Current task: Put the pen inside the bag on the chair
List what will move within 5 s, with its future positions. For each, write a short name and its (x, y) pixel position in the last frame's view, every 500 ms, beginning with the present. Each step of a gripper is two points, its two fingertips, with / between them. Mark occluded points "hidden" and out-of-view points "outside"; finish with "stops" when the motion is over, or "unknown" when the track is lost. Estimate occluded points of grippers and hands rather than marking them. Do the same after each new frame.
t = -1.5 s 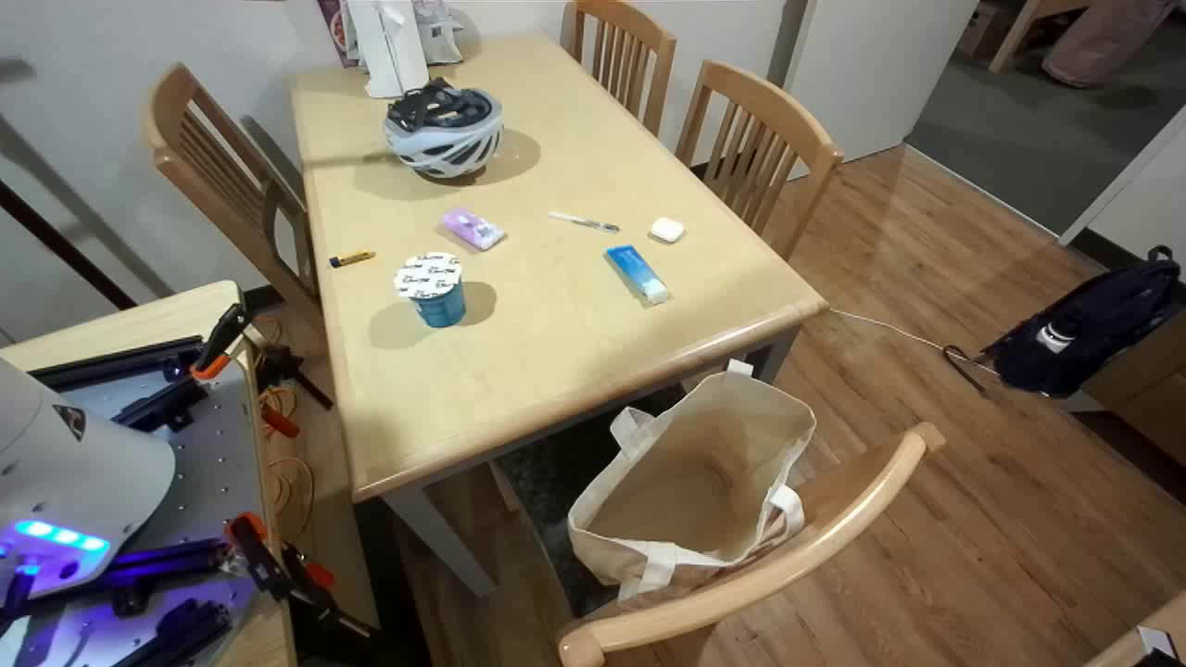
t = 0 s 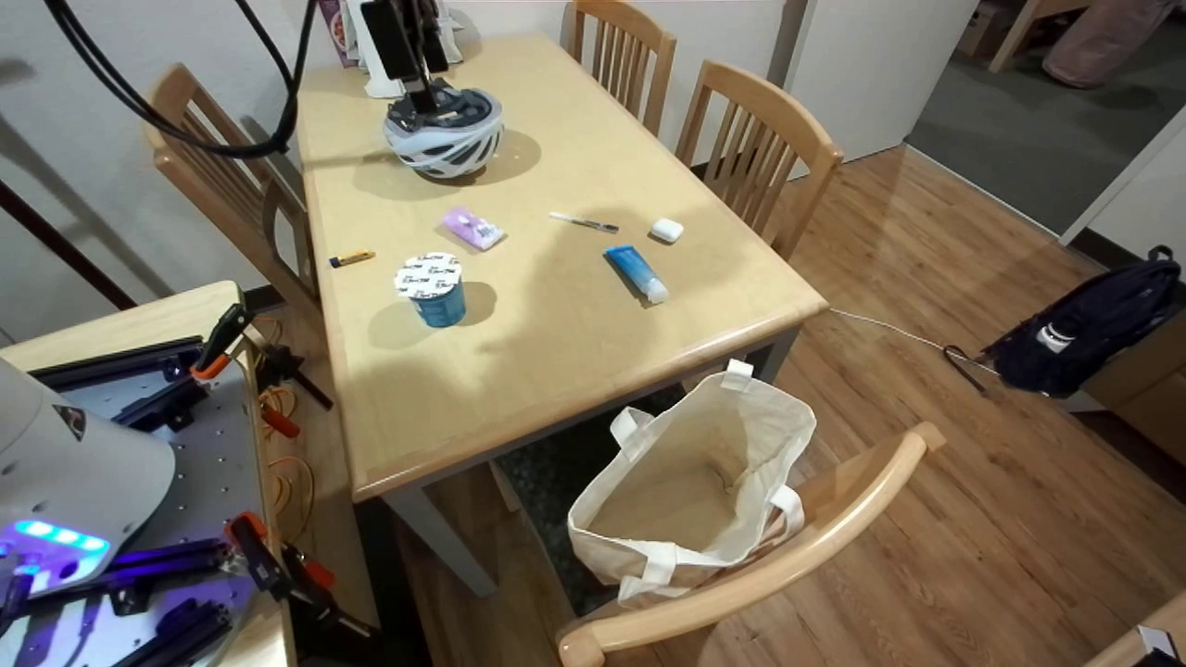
gripper: (429, 110)/(441, 73) (450, 120)/(478, 80) (467, 150)/(496, 109) (502, 138)/(509, 96) (495, 151)/(498, 110) (524, 172)/(527, 137) (545, 181)/(546, 148) (547, 195)/(552, 168) (557, 203)/(562, 177) (556, 229)/(567, 204) (559, 225)/(579, 199)

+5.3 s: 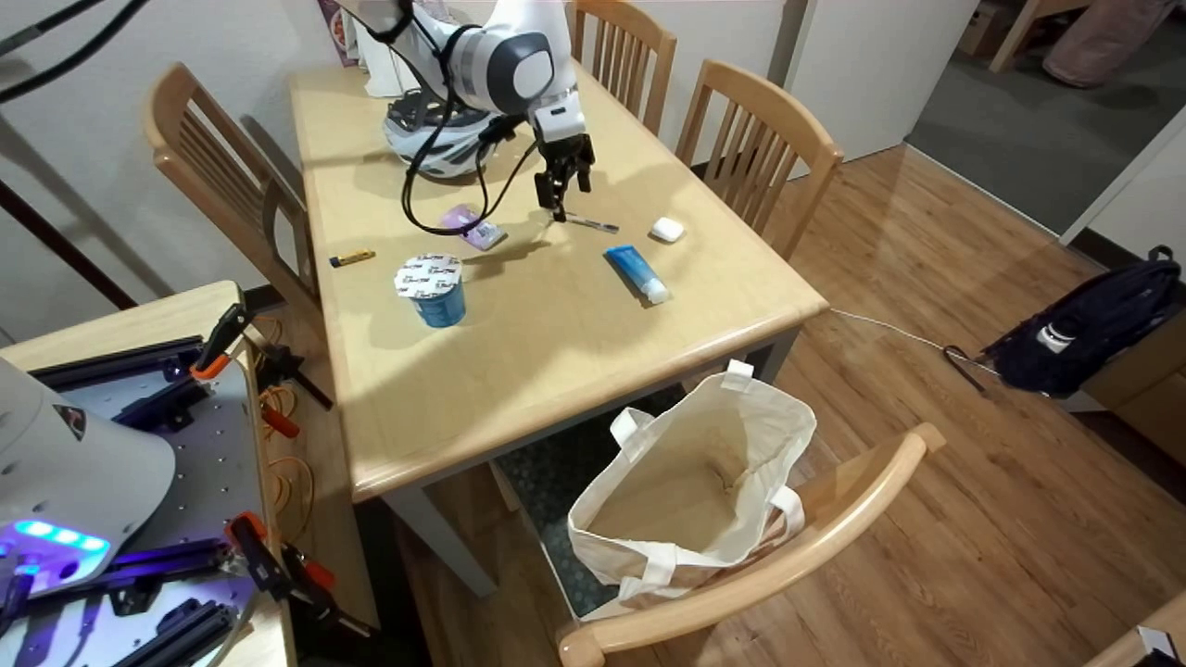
pen: (584, 222) (584, 222) (587, 220) (610, 206) (634, 191) (658, 183) (687, 199) (718, 215) (753, 241) (772, 308) (788, 396)
gripper: (561, 220)/(585, 193) (557, 231)/(583, 205) (562, 232)/(577, 215) (572, 227)/(575, 223) (603, 209)/(605, 205) (635, 184)/(637, 181) (652, 191)/(653, 188) (708, 224)/(708, 221) (731, 238)/(730, 234) (759, 316)/(758, 312) (752, 402)/(751, 397)

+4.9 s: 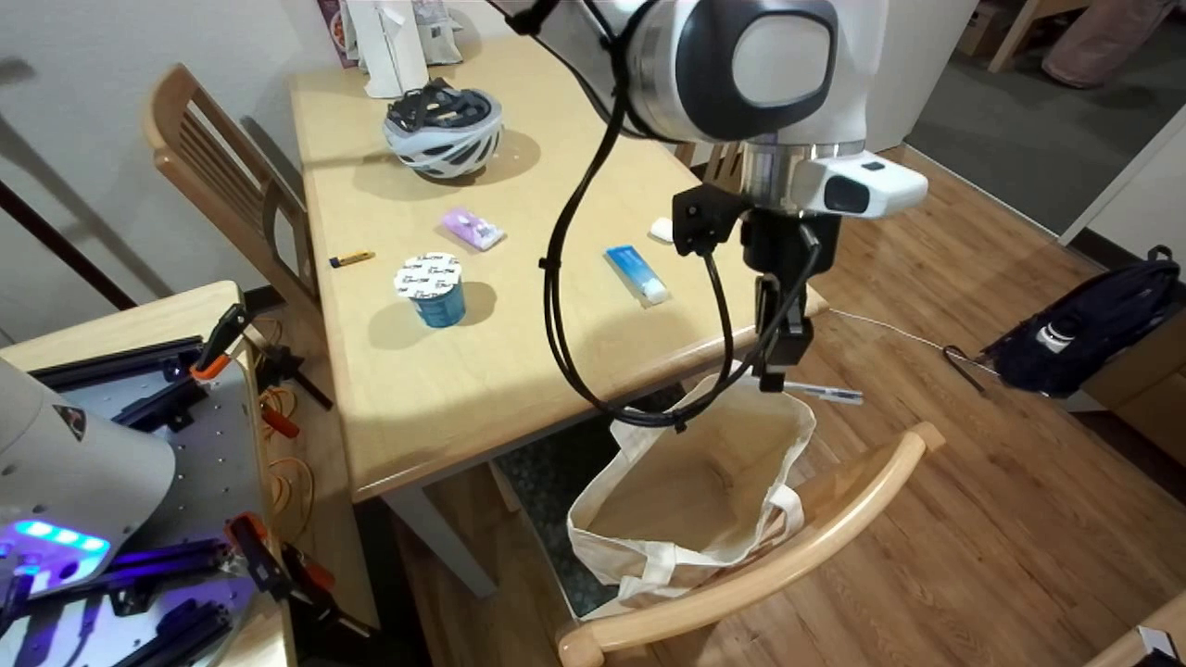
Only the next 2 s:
pen: (801, 387) (753, 421) (706, 454) (673, 519) (663, 547)
gripper: (772, 389)/(771, 384) (698, 416)/(697, 411) (680, 449)/(680, 444) (692, 467)/(692, 444) (749, 392)/(751, 346)

